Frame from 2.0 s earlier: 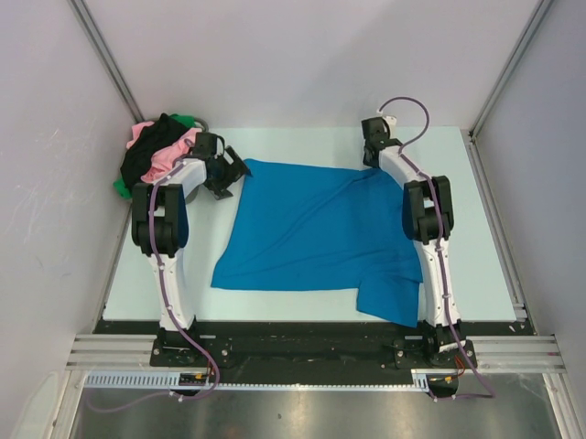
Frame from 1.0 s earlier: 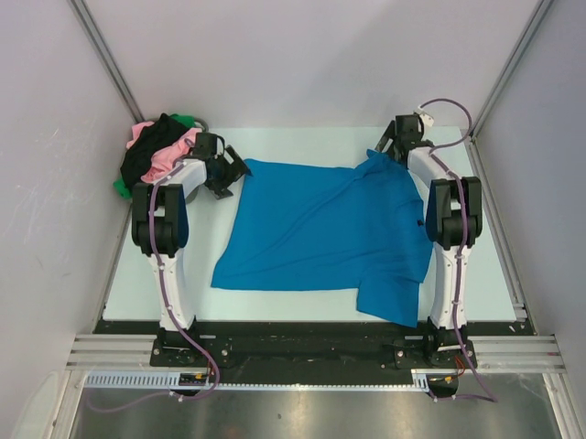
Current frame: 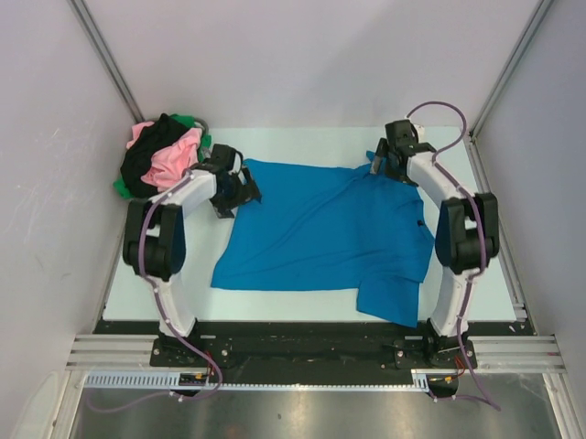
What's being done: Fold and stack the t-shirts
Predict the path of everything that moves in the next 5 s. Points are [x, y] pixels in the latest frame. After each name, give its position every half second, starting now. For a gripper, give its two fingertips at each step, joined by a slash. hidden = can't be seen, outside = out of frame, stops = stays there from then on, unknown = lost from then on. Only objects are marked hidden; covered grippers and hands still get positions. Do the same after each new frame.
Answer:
blue t-shirt: [330, 232] [330, 232] [328, 232] [321, 242] [322, 256] [322, 262] stops
robot's left gripper: [235, 215]/[260, 202] [239, 231]/[269, 226] [240, 251]/[269, 248] [244, 265]/[273, 260] [251, 292]/[281, 287] [260, 237]/[293, 228] [232, 207]/[258, 199] [234, 208]/[258, 199] [236, 207]/[260, 198] [233, 208]/[257, 199] [233, 211]/[257, 202]
robot's right gripper: [379, 174]/[407, 182] [363, 232]/[393, 234] [358, 241]/[387, 245] [338, 263]/[368, 268] [341, 285]/[372, 291] [366, 212]/[396, 224] [358, 179]/[375, 185] [355, 186]/[372, 192] [356, 180]/[356, 180] [348, 164]/[362, 167] [360, 186]/[374, 189]

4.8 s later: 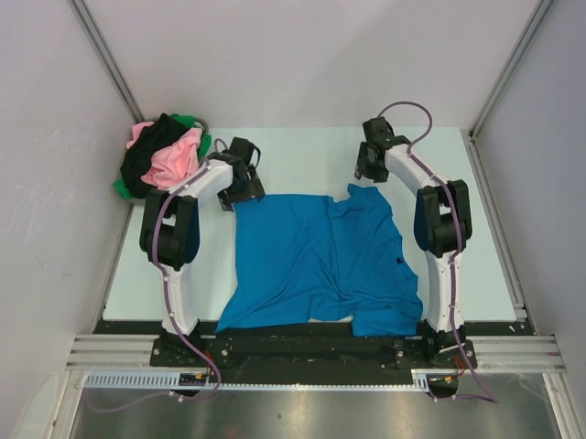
blue t-shirt: [322, 262] [322, 262] [322, 262] [322, 262] [321, 262] [321, 262] [321, 262] [313, 222] [302, 180] [298, 196] [306, 229]
robot's left gripper: [233, 209]/[257, 201] [233, 211]/[257, 202] [230, 215]/[253, 206] [226, 219]/[249, 209] [228, 220]/[251, 210] [230, 213]/[249, 206] [239, 207]/[239, 207] [232, 168]/[232, 168] [161, 102]/[161, 102] [126, 103]/[126, 103] [214, 139]/[214, 139]
robot's right gripper: [360, 178]/[374, 181] [354, 186]/[368, 188] [354, 186]/[354, 186] [312, 184]/[339, 174] [327, 160]/[354, 156] [319, 188]/[343, 185] [340, 186]/[340, 186] [373, 133]/[373, 133] [411, 102]/[411, 102] [482, 94]/[482, 94] [439, 96]/[439, 96]

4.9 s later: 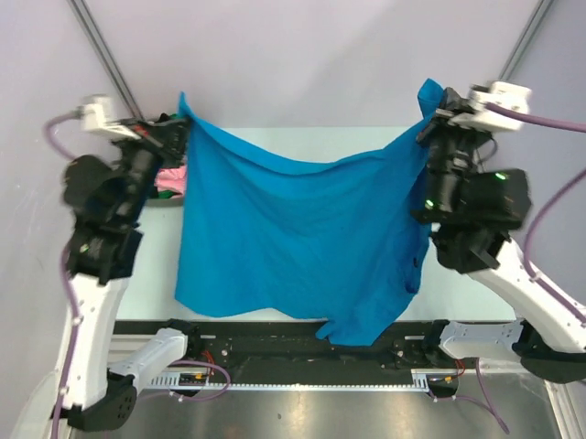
blue t-shirt: [304, 229] [314, 231] [320, 229] [313, 216] [313, 219] [313, 219] [313, 219] [312, 219] [318, 220] [325, 222] [331, 224]
robot's left gripper: [191, 116]/[191, 116] [238, 188]/[238, 188] [237, 147]/[237, 147] [214, 147]/[235, 133] [201, 159]/[225, 141] [210, 239]/[236, 226] [204, 259]/[231, 245] [203, 269]/[230, 253] [204, 266]/[229, 248] [205, 265]/[230, 247] [213, 221]/[238, 204]
robot's right gripper: [449, 87]/[449, 87] [403, 154]/[403, 154] [394, 128]/[394, 128] [364, 115]/[389, 121] [374, 134]/[401, 142] [380, 205]/[409, 214] [390, 224]/[418, 235] [408, 242]/[409, 242] [422, 247]/[422, 247] [416, 236]/[442, 253] [385, 163]/[415, 176]

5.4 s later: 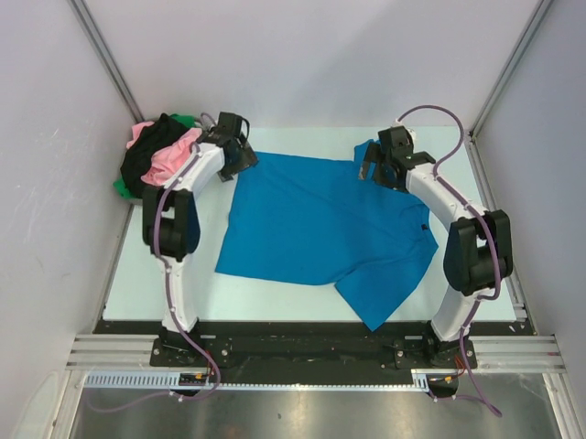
robot's left gripper: [232, 177]/[252, 166] [237, 174]/[253, 166] [240, 174]/[251, 169] [242, 173]/[242, 173] [236, 175]/[236, 175] [214, 186]/[237, 174] [211, 253]/[237, 239] [213, 270]/[236, 254] [223, 262]/[223, 262] [224, 268]/[224, 268] [224, 268]/[224, 268]
robot's right gripper: [365, 178]/[394, 186] [360, 181]/[389, 188] [358, 185]/[387, 191] [358, 187]/[388, 193] [359, 187]/[389, 193] [358, 187]/[387, 193] [357, 215]/[388, 219] [345, 257]/[378, 254] [354, 266]/[384, 267] [370, 308]/[391, 316] [376, 326]/[388, 332]

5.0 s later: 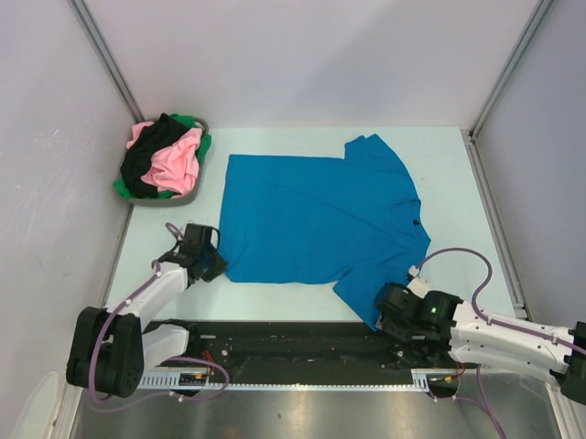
blue t-shirt: [328, 223] [328, 223] [328, 223] [328, 223] [328, 223] [328, 223] [328, 223] [328, 223] [327, 218] [325, 207] [323, 199]
robot's left gripper: [223, 268]/[223, 268] [221, 268]/[221, 268] [221, 268]/[221, 268] [220, 268]/[220, 268] [220, 267]/[220, 267] [220, 267]/[220, 267] [220, 267]/[220, 267] [220, 267]/[220, 267] [219, 254]/[219, 254] [219, 232]/[219, 232] [224, 221]/[224, 221]
robot's right gripper: [376, 326]/[387, 332] [373, 324]/[385, 330] [375, 323]/[381, 327] [374, 322]/[388, 328] [366, 307]/[380, 313] [365, 309]/[382, 316] [367, 315]/[383, 322] [372, 320]/[376, 322] [378, 289]/[378, 289] [403, 239]/[403, 239] [379, 190]/[379, 190]

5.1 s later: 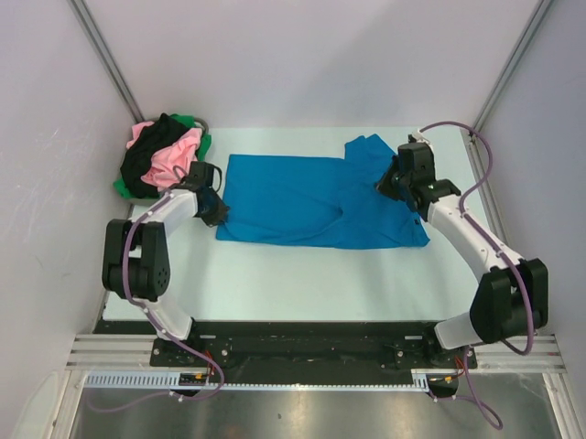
blue t-shirt: [323, 198] [323, 197] [323, 197] [323, 197] [323, 197] [323, 197] [323, 197] [323, 197] [322, 198] [321, 204] [323, 216]
robot's left gripper: [224, 221]/[224, 221] [223, 217]/[225, 216] [213, 224]/[233, 206] [211, 258]/[228, 237] [225, 261]/[233, 245] [228, 244]/[233, 230] [228, 236]/[228, 236] [227, 236]/[227, 236] [225, 236]/[225, 236] [218, 245]/[218, 245] [214, 267]/[214, 267]
robot's right gripper: [378, 185]/[378, 185] [376, 182]/[376, 182] [362, 171]/[386, 183] [381, 178]/[408, 192] [380, 225]/[408, 238] [378, 239]/[406, 253] [385, 242]/[411, 258] [396, 241]/[412, 257] [407, 233]/[416, 246] [422, 249]/[422, 249] [431, 272]/[432, 272]

